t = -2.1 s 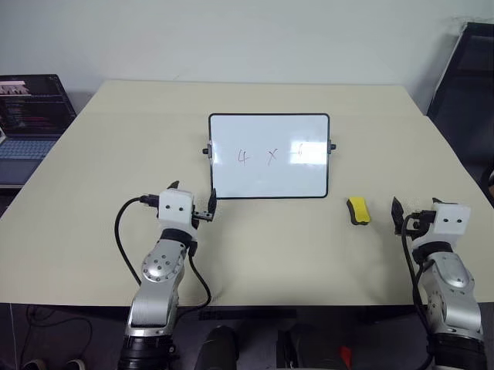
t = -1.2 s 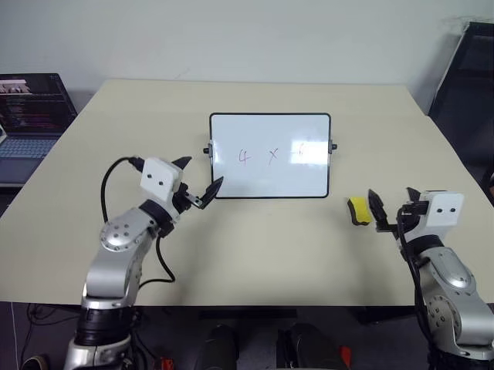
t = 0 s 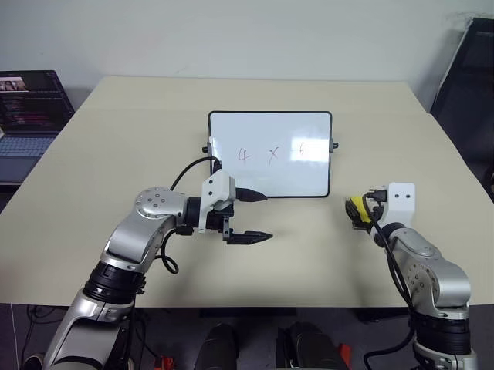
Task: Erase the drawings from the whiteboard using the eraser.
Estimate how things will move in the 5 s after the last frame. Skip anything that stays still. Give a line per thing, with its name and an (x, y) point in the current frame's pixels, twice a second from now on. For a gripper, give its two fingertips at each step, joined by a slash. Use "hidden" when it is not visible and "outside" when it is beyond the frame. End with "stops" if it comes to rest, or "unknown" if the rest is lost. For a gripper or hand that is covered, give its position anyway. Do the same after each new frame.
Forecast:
yellow and black eraser: (359, 210) (359, 210) (360, 205) (340, 180) (304, 144) (307, 153) (307, 156) (308, 150) (308, 151) (307, 165) (313, 171)
left gripper: (268, 198)/(273, 236) (267, 201)/(272, 238) (261, 196)/(271, 230) (253, 184)/(268, 214) (246, 170)/(266, 196) (249, 163)/(270, 189) (248, 160)/(269, 185) (249, 161)/(270, 187) (250, 162)/(272, 188) (237, 166)/(260, 188) (210, 171)/(238, 185)
right gripper: (346, 200)/(375, 197) (348, 204)/(369, 202) (349, 198)/(368, 196) (327, 174)/(346, 171) (292, 141)/(309, 135) (296, 152)/(312, 145) (296, 155)/(312, 148) (298, 150)/(313, 141) (298, 152)/(312, 142) (296, 165)/(311, 157) (299, 170)/(317, 164)

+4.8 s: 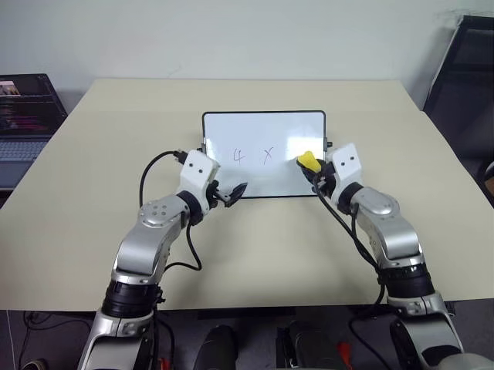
yellow and black eraser: (311, 164) (315, 181) (289, 159) (274, 150) (275, 148) (277, 150) (280, 163) (270, 171) (270, 160) (288, 157) (302, 177)
left gripper: (220, 166)/(247, 183) (196, 178)/(225, 187) (208, 169)/(236, 182) (216, 164)/(244, 181) (219, 167)/(246, 184) (221, 167)/(248, 185) (223, 167)/(250, 185) (219, 173)/(245, 190) (218, 174)/(244, 191) (202, 177)/(230, 191) (190, 173)/(222, 184)
right gripper: (298, 163)/(316, 158) (301, 180)/(319, 173) (277, 161)/(292, 151) (264, 153)/(277, 142) (266, 152)/(277, 140) (268, 154)/(278, 142) (271, 169)/(281, 156) (262, 176)/(271, 163) (261, 166)/(270, 152) (277, 160)/(291, 149) (290, 179)/(308, 171)

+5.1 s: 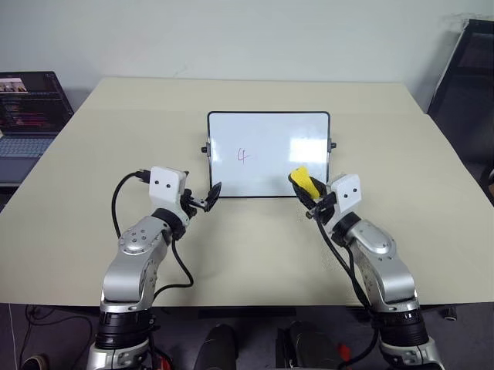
yellow and black eraser: (304, 183) (296, 178) (259, 150) (252, 157) (247, 160) (245, 158) hidden hidden hidden hidden hidden
left gripper: (188, 172)/(221, 182) (188, 170)/(221, 179) (198, 169)/(226, 183) (203, 172)/(231, 188) (208, 175)/(234, 191) (208, 176)/(235, 192) (210, 176)/(238, 192) (213, 176)/(239, 192) stops
right gripper: (292, 183)/(310, 177) (284, 179)/(301, 170) (249, 154)/(261, 140) (245, 163)/(254, 148) (240, 166)/(248, 151) (241, 165)/(249, 150) (246, 166)/(252, 150) (244, 166)/(250, 150) (244, 168)/(249, 152) (246, 169)/(252, 154) (249, 170)/(255, 155)

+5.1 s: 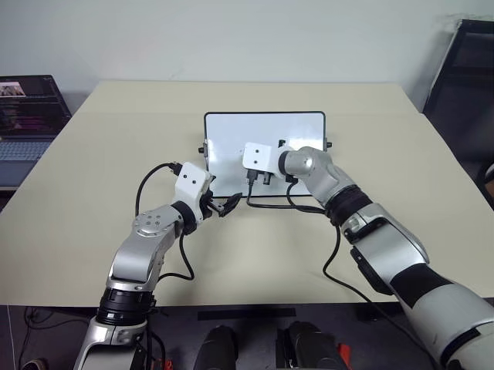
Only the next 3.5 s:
yellow and black eraser: hidden hidden hidden (279, 160) (340, 187) (366, 205) stops
left gripper: (216, 177)/(242, 193) (217, 177)/(243, 193) (221, 177)/(247, 194) (233, 174)/(257, 193) (278, 176)/(294, 207) (306, 191)/(314, 228) (309, 196)/(316, 234) (247, 191)/(268, 212)
right gripper: (250, 170)/(255, 155) (239, 166)/(245, 150) (245, 163)/(251, 148) (272, 166)/(281, 152) (328, 187)/(346, 180) (355, 200)/(373, 196) (355, 195)/(381, 193) (345, 188)/(379, 182)

